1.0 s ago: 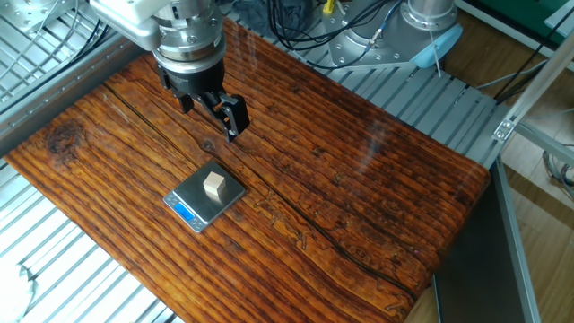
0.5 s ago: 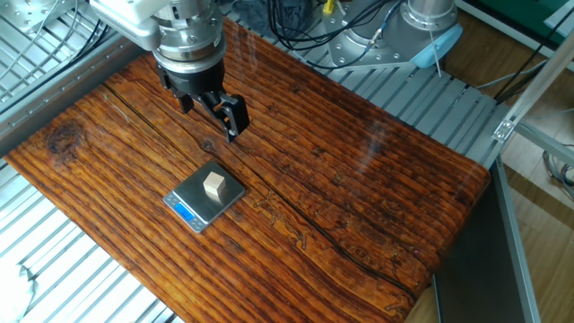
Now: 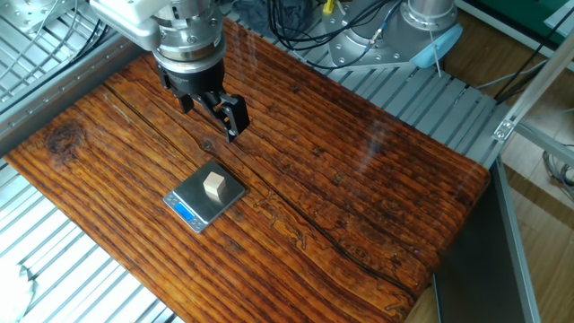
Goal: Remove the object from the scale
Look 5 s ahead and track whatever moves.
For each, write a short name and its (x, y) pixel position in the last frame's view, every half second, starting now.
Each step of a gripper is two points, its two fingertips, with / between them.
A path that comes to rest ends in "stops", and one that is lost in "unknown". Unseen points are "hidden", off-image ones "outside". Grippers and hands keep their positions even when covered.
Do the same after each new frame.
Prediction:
gripper: (229, 133)/(190, 107) (211, 125)/(210, 124) (210, 124)/(209, 123) (209, 137)/(208, 137) (210, 148)/(210, 148) (206, 164)/(195, 156) (208, 174)/(188, 162) (212, 180)/(191, 169) (217, 188)/(195, 178) (221, 186)/(200, 176) (229, 187)/(209, 178)

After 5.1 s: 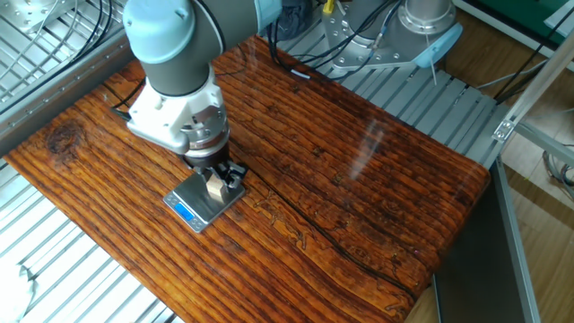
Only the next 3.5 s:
small wooden cube: (217, 188) (218, 188) (217, 187) (221, 191) (230, 205) (236, 219) (239, 225) (239, 225)
gripper: (231, 188)/(210, 179) (229, 188)/(211, 181) (220, 188)/(215, 186) (222, 190)/(220, 189) (230, 202)/(230, 201) (246, 225)/(227, 212) (241, 228)/(236, 224) (222, 220)/(222, 220)

